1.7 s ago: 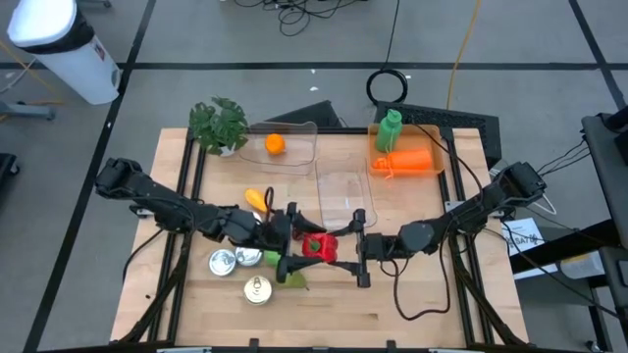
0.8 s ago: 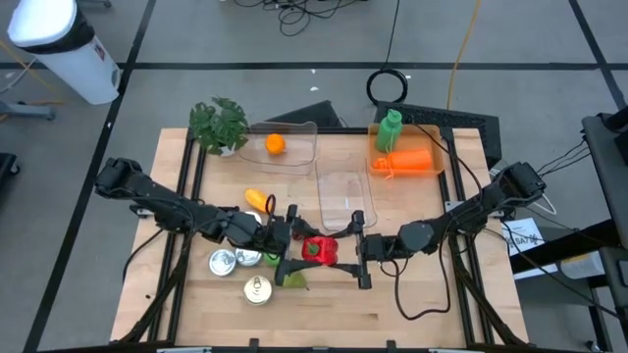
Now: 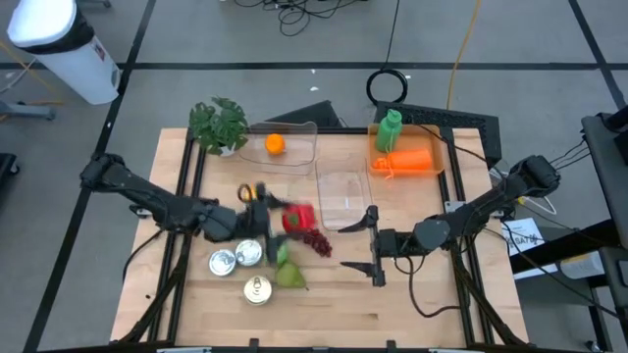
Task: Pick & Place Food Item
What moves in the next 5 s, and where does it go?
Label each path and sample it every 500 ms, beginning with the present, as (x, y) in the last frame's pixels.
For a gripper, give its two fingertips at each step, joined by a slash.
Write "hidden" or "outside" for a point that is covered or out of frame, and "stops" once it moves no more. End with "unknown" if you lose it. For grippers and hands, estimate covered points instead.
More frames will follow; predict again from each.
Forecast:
red bell pepper: (298, 218) (298, 182) (297, 145) (299, 140) (301, 142) stops
robot's left gripper: (302, 206)/(307, 229) (265, 135)/(279, 145) (290, 132)/(302, 137) (296, 136)/(308, 141) (296, 137)/(310, 142) (298, 135)/(312, 141) (298, 136)/(315, 143) (298, 128)/(314, 137) (298, 147)/(302, 169) (280, 192)/(273, 219) (278, 196)/(269, 222)
robot's right gripper: (338, 261)/(336, 231) (339, 257)/(338, 228) (338, 255)/(338, 226) (336, 248)/(336, 220) (336, 249)/(336, 221) (336, 249)/(336, 221) (336, 249)/(336, 221) (336, 249)/(336, 221) (338, 253)/(338, 227) (319, 270)/(320, 246) (297, 246)/(301, 225)

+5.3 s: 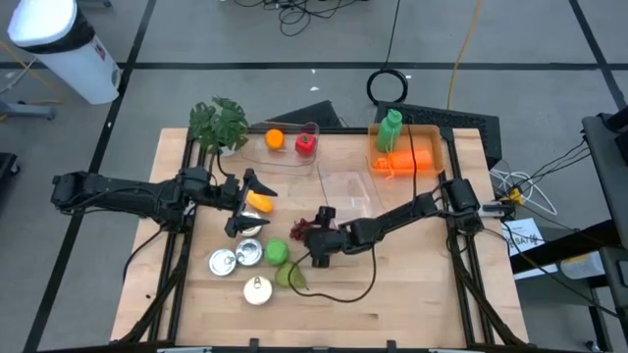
bunch of purple grapes: (310, 237) (310, 234) (310, 233) (308, 236) (310, 229) (316, 222) (315, 223) (316, 223) (317, 224) (314, 231) (313, 233)
robot's left gripper: (278, 195)/(270, 222) (278, 195)/(270, 222) (278, 195)/(270, 222) (277, 195)/(269, 221) (278, 190)/(272, 216) (296, 202)/(292, 230) (308, 206)/(304, 235) (307, 212)/(306, 226) (307, 217)/(306, 222) (307, 218)/(304, 232) (307, 220)/(301, 240)
robot's right gripper: (306, 241)/(309, 223) (307, 239)/(308, 228) (305, 232)/(306, 228) (300, 236)/(300, 235) (313, 234)/(313, 234) (319, 229)/(319, 229) (319, 230)/(319, 229) (319, 230)/(319, 229) (319, 233)/(319, 233) (318, 238)/(318, 238) (318, 240)/(318, 239)

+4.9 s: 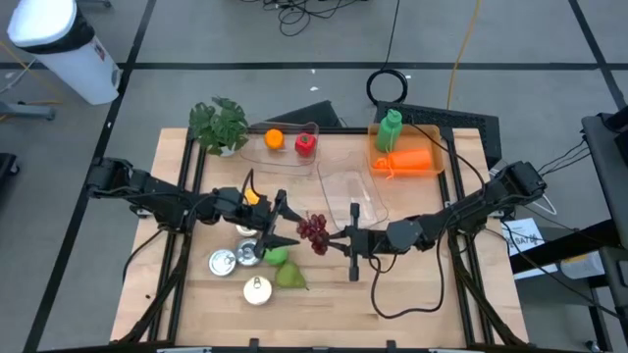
bunch of purple grapes: (314, 232) (310, 233) (313, 233) (309, 228) (285, 202) (275, 177) (265, 151) (258, 144) stops
robot's left gripper: (307, 223)/(299, 243) (307, 217)/(303, 235) (305, 224)/(305, 226) (303, 219)/(303, 219) (288, 188)/(288, 188) (279, 142)/(279, 142) (265, 124)/(265, 124) (254, 125)/(254, 125) (245, 123)/(246, 124) (242, 123)/(253, 127) (266, 157)/(270, 169)
robot's right gripper: (318, 240)/(318, 240) (314, 239)/(314, 239) (314, 240)/(314, 239) (317, 247)/(317, 240) (321, 256)/(321, 230) (324, 249)/(325, 223) stops

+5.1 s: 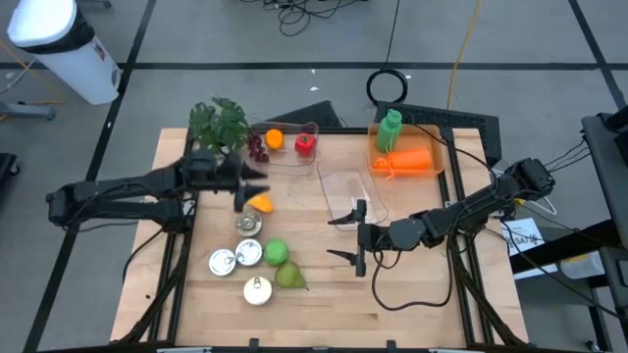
yellow mango: (258, 200) (258, 200) (261, 197) (269, 191) (274, 186) (276, 181) (278, 176) (281, 176) (284, 187) (282, 196) (291, 186)
robot's left gripper: (268, 174)/(270, 186) (253, 191)/(256, 204) (251, 190)/(254, 203) (257, 191)/(262, 203) (269, 185)/(276, 196) (267, 178)/(272, 190) (266, 177)/(269, 190) (268, 180)/(271, 192) (272, 193)/(273, 196) (273, 192)/(273, 193) (275, 181)/(277, 187)

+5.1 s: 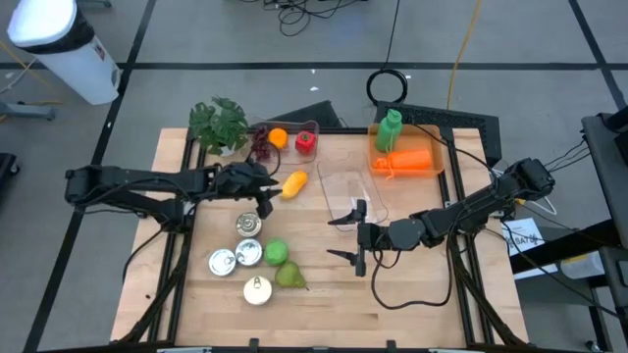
yellow mango: (293, 184) (294, 184) (294, 183) (293, 182) (286, 176) (279, 159) (271, 143) (277, 150) (278, 154) (279, 157) (280, 159)
robot's left gripper: (279, 182)/(282, 190) (284, 178)/(295, 193) (284, 178)/(297, 191) (285, 186)/(293, 195) (278, 176)/(285, 187) (255, 142)/(265, 149) (261, 145)/(269, 154) (269, 149)/(273, 161) (263, 143)/(273, 160) (267, 154)/(273, 170) (258, 173)/(259, 194)
robot's right gripper: (325, 249)/(327, 224) (325, 248)/(327, 223) (325, 248)/(327, 223) (325, 248)/(327, 223) (325, 248)/(327, 223) (325, 247)/(327, 223) (325, 247)/(327, 222) (325, 247)/(327, 222) (325, 247)/(327, 222) (325, 247)/(327, 222) (311, 272)/(311, 249)

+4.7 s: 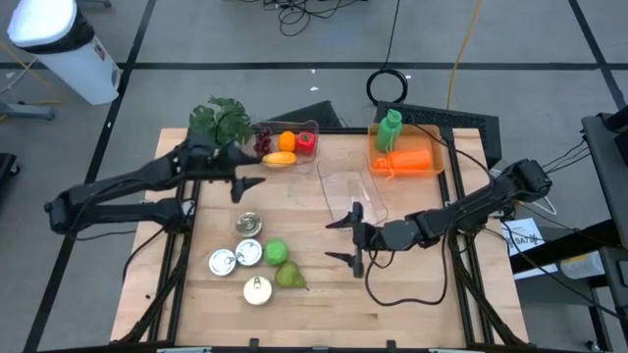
robot's left gripper: (262, 162)/(266, 179) (260, 176)/(260, 197) (262, 178)/(263, 197) (262, 178)/(263, 197) (262, 178)/(263, 196) (265, 172)/(266, 190) (268, 175)/(270, 192) (268, 175)/(270, 192) (270, 171)/(271, 189) (277, 176)/(279, 191) (280, 179)/(280, 194)
robot's right gripper: (324, 252)/(325, 228) (305, 288)/(305, 266) (294, 287)/(297, 266) (289, 290)/(292, 269) (290, 285)/(290, 275) (289, 280)/(289, 274) (282, 285)/(282, 267) (280, 291)/(279, 274) (284, 297)/(282, 278) (279, 295)/(278, 273) (279, 291)/(279, 275)

